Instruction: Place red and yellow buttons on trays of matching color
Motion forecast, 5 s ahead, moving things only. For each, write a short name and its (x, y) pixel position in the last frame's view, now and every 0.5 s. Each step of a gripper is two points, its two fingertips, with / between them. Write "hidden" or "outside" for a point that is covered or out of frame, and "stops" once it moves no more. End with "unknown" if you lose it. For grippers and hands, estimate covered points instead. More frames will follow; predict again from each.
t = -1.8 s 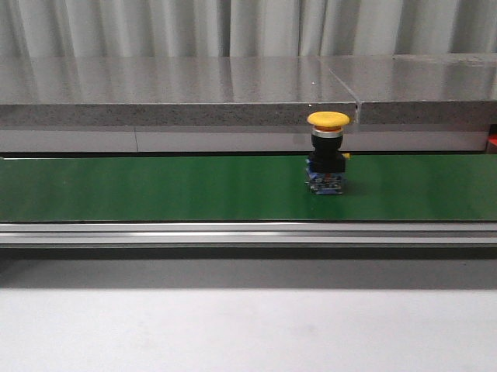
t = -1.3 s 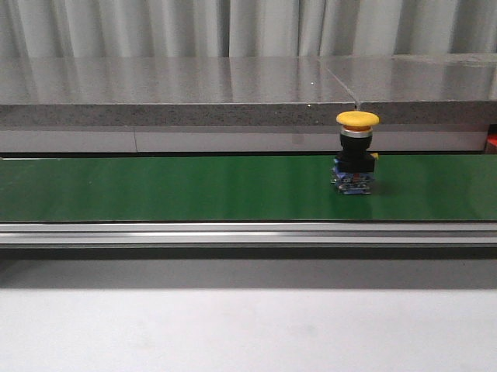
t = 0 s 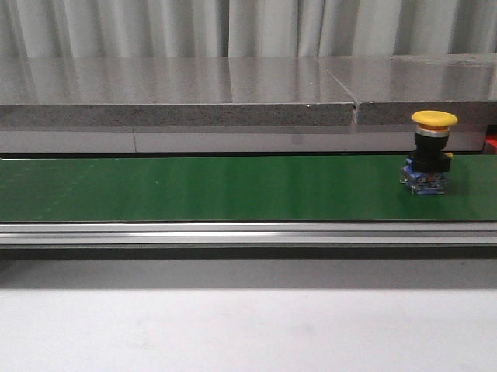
yellow push button: (429, 153) (461, 153) (486, 153) hidden hidden hidden hidden hidden hidden hidden hidden
robot's right gripper: outside outside (472, 99)/outside (471, 140)/outside (487, 123)/outside outside outside outside outside outside outside

